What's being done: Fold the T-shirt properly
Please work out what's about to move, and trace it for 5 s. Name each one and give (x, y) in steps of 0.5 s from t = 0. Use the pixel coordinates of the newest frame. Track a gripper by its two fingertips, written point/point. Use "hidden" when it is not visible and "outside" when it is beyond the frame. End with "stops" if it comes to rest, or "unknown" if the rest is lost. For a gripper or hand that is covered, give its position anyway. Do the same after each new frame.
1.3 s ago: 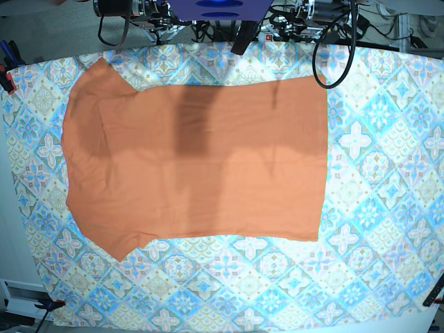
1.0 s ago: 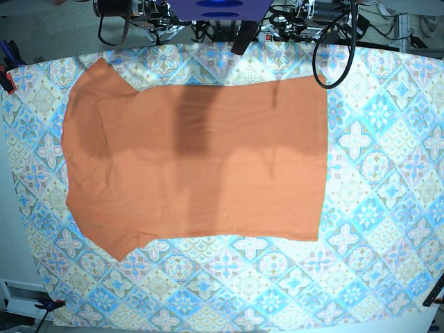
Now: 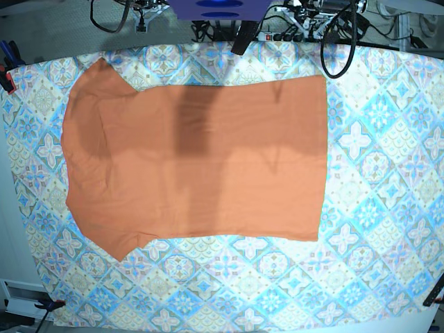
robot's left gripper: (305, 12)/(304, 12) outside outside (346, 25)/(345, 25) (355, 75)/(351, 75) (335, 93)/(331, 92) (332, 86)/(328, 84) (360, 75)/(356, 74) (369, 78)/(364, 76) (371, 82)/(361, 76) (370, 83)/(343, 67)
robot's right gripper: outside outside outside outside outside (76, 44)/(76, 44) (79, 60)/(74, 60) (90, 70)/(64, 68) (90, 77)/(64, 74) (89, 77)/(63, 74) (89, 83)/(63, 80)

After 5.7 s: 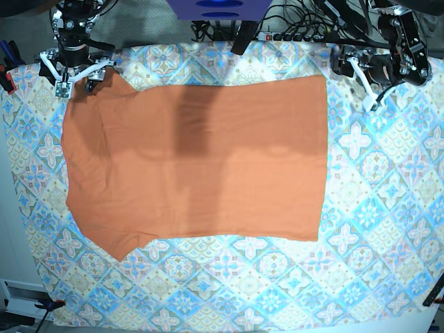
robot's left gripper: (362, 71)/(337, 61) (350, 81)/(324, 68) (364, 97)/(336, 85) (335, 71)/(311, 59) (324, 77)/(300, 62) (323, 77)/(299, 63) (323, 77)/(299, 63) (325, 77)/(301, 63) (324, 77)/(301, 63) (298, 75)/(289, 69) (298, 68)/(292, 64)
robot's right gripper: (89, 83)/(64, 79) (89, 83)/(64, 79) (89, 82)/(63, 79) (88, 82)/(63, 78) (63, 79)/(39, 73) (82, 89)/(58, 84) (100, 90)/(78, 84) (106, 72)/(85, 66) (113, 82)/(92, 78) (106, 81)/(101, 81) (92, 69)/(90, 69)

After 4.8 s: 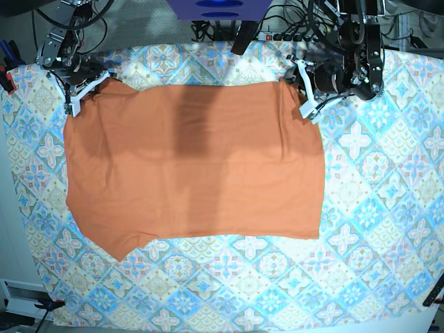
orange T-shirt: (190, 162) (187, 154) (182, 148) (182, 148) (181, 148) (178, 145) (180, 144) (182, 145) (182, 157) (182, 166) (183, 171)
robot's left gripper: (296, 73)/(291, 69) (311, 60)/(308, 58) (336, 66)/(333, 63) (342, 66)/(326, 57) (303, 65)/(289, 56) (286, 54)/(284, 53) (296, 55)/(295, 54) (305, 65)/(304, 65) (323, 115)/(322, 115) (323, 133)/(322, 132) (326, 128)/(325, 128)
robot's right gripper: (99, 78)/(97, 78) (89, 65)/(86, 65) (76, 66)/(74, 66) (76, 66)/(74, 66) (75, 65)/(73, 65) (73, 65)/(71, 65) (72, 72)/(70, 72) (73, 79)/(71, 79) (73, 85)/(70, 86) (74, 108)/(72, 108) (82, 108)/(80, 108)

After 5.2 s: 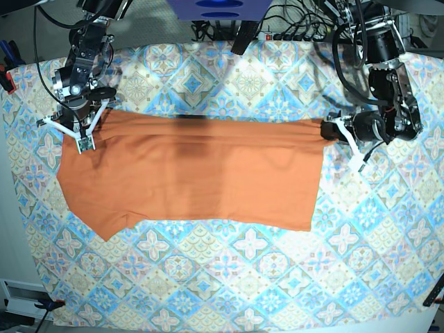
robot's left gripper: (326, 127)/(325, 127) (326, 125)/(325, 125) (328, 122)/(327, 122) (340, 131)/(339, 131) (340, 139)/(338, 138) (347, 141)/(337, 137) (347, 140)/(337, 136) (347, 173)/(336, 168) (344, 155)/(330, 149) (345, 155)/(327, 147) (336, 145)/(319, 135)
robot's right gripper: (76, 121)/(74, 122) (56, 96)/(54, 97) (62, 118)/(60, 119) (71, 120)/(69, 121) (67, 128)/(65, 128) (67, 128)/(63, 130) (77, 125)/(52, 133) (61, 139)/(34, 143) (68, 128)/(41, 132) (68, 124)/(42, 129) (82, 123)/(56, 126)

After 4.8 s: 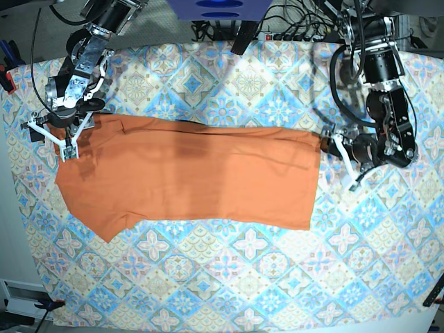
orange T-shirt: (182, 175) (182, 175) (182, 175) (181, 175) (180, 174) (176, 157) (174, 135) (177, 120) (184, 113) (180, 111) (176, 112)
robot's left gripper: (344, 151)/(326, 143) (337, 146)/(320, 137) (333, 137)/(317, 129) (323, 138)/(307, 129) (305, 128)/(303, 126) (304, 118)/(303, 117) (321, 97)/(320, 96) (328, 84)/(327, 83) (339, 69)/(338, 68) (343, 71)/(336, 66) (343, 71)/(336, 66)
robot's right gripper: (69, 125)/(42, 129) (74, 132)/(48, 135) (75, 126)/(51, 128) (77, 131)/(54, 130) (75, 129)/(69, 129) (73, 119)/(70, 119) (56, 70)/(53, 70) (56, 68)/(53, 69) (58, 69)/(56, 69) (58, 69)/(55, 70) (46, 85)/(37, 87)

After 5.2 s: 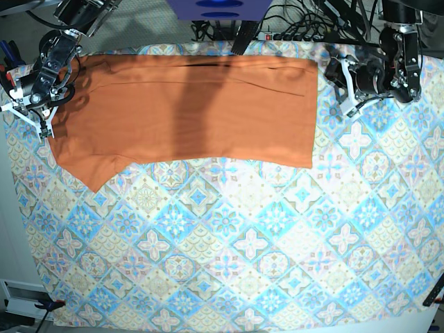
robot's left gripper: (343, 73)/(336, 68) (385, 81)/(376, 76) (366, 136)/(357, 131) (332, 150)/(329, 148) (347, 153)/(331, 148) (325, 145)/(310, 142) (306, 153)/(292, 150) (305, 152)/(291, 148) stops
robot's right gripper: (44, 89)/(27, 94) (43, 88)/(22, 95) (37, 108)/(15, 115) (46, 124)/(24, 132) (45, 122)/(23, 131) (45, 120)/(23, 129) (47, 126)/(26, 135) (49, 158)/(27, 165) (89, 175)/(69, 186) (109, 172)/(91, 182) (100, 167)/(81, 175)

